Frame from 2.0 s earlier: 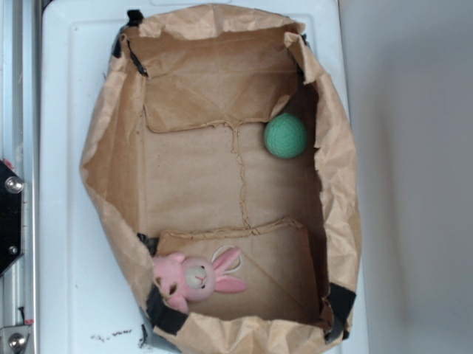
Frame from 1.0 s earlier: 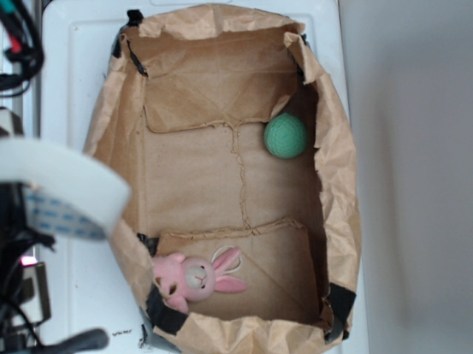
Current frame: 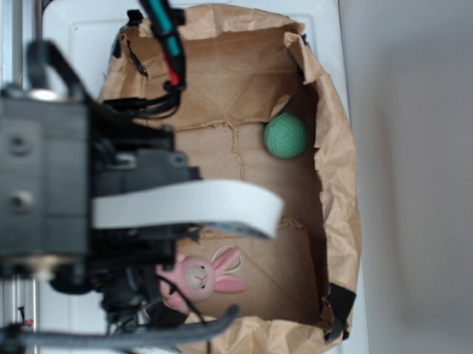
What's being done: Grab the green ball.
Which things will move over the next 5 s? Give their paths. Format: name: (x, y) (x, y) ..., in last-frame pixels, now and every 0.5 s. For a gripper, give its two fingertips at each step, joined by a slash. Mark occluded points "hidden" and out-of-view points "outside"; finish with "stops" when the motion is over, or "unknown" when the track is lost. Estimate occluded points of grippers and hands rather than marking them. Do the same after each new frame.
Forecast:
robot's right gripper: (152, 170)/(154, 264) (208, 185)/(218, 278) (248, 179)/(254, 260) (274, 173)/(279, 251) (275, 174)/(280, 252) (274, 174)/(279, 252) (239, 154)/(236, 226) (249, 151)/(244, 218) (248, 146)/(243, 211) (263, 142)/(263, 206) (278, 135)/(282, 199)

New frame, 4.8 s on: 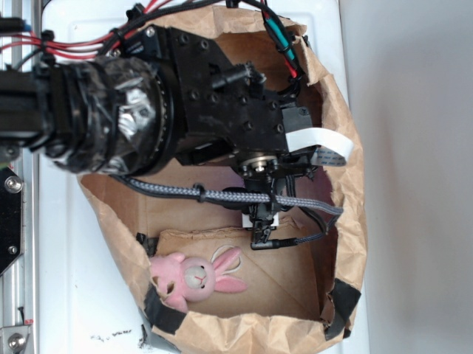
green ball: hidden hidden (300, 122) (299, 120) (307, 115) (307, 113) (300, 119) hidden hidden hidden hidden
robot's right gripper: (271, 139)/(273, 202) (285, 127)/(292, 190) (289, 120)/(299, 183) (292, 117)/(304, 178) (304, 111)/(321, 171) (305, 113)/(321, 172) (290, 120)/(301, 181) (291, 120)/(303, 184) (302, 104)/(314, 168) (314, 90)/(330, 153) (309, 92)/(322, 153)

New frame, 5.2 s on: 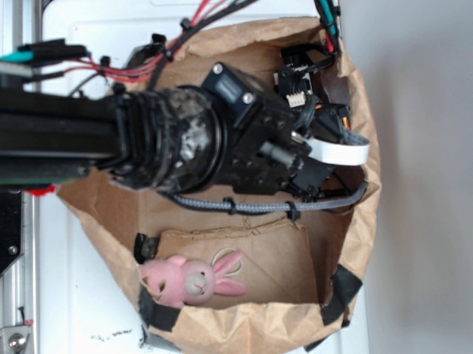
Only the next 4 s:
green ball: hidden hidden hidden hidden (265, 162) (253, 164) (231, 160) (227, 156) (217, 153)
robot's right gripper: (309, 92)/(321, 153) (304, 103)/(314, 155) (306, 109)/(314, 149) (289, 121)/(295, 160) (283, 136)/(288, 176) (269, 145)/(271, 186) (253, 143)/(253, 187) (246, 131)/(246, 177) (235, 134)/(235, 182)

